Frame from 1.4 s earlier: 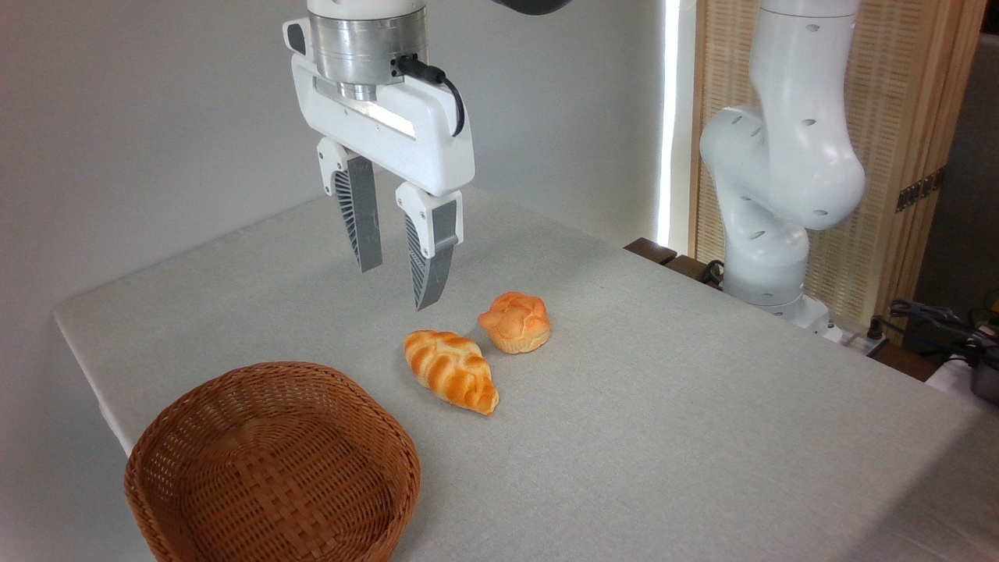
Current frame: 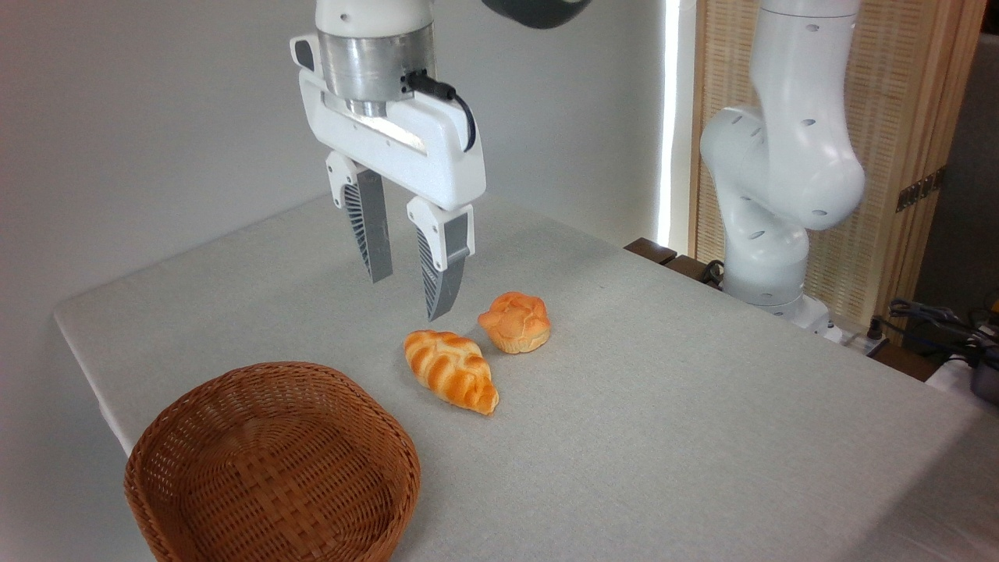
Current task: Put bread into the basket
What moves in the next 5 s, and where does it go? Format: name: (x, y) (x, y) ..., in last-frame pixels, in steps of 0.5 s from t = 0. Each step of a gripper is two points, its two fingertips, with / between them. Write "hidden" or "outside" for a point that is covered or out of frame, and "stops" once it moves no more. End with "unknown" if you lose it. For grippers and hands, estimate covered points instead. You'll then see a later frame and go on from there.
round bread bun: (515, 322) (515, 322) (515, 322) (515, 322) (515, 322) (515, 322) (515, 321) (503, 318) (450, 306) (367, 318) (298, 349)
robot gripper: (382, 279)/(437, 317) (412, 279)/(459, 317) (463, 280)/(504, 318) (489, 287)/(522, 325) (494, 296)/(520, 334) (497, 302)/(522, 339) (499, 306)/(522, 340) (492, 308)/(506, 331) (439, 294)/(455, 317) (353, 303)/(371, 328) (280, 331)/(302, 362)

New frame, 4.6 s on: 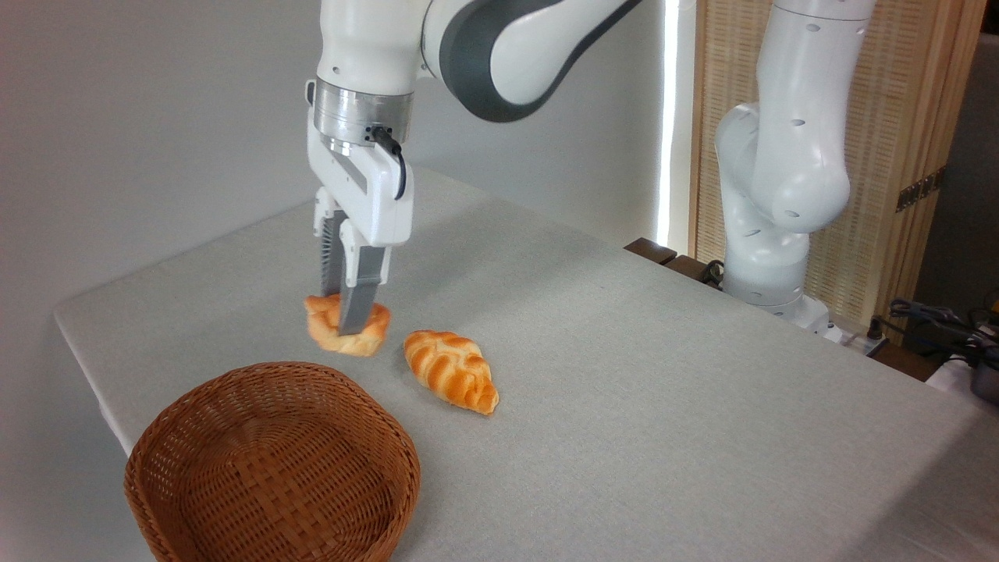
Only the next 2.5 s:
round bread bun: (347, 323) (285, 356) (276, 370) (266, 435) (264, 451) (264, 451)
robot gripper: (331, 308)/(350, 334) (267, 337)/(290, 369) (256, 350)/(280, 386) (252, 345)/(283, 392) (289, 315)/(325, 363) (366, 286)/(409, 326)

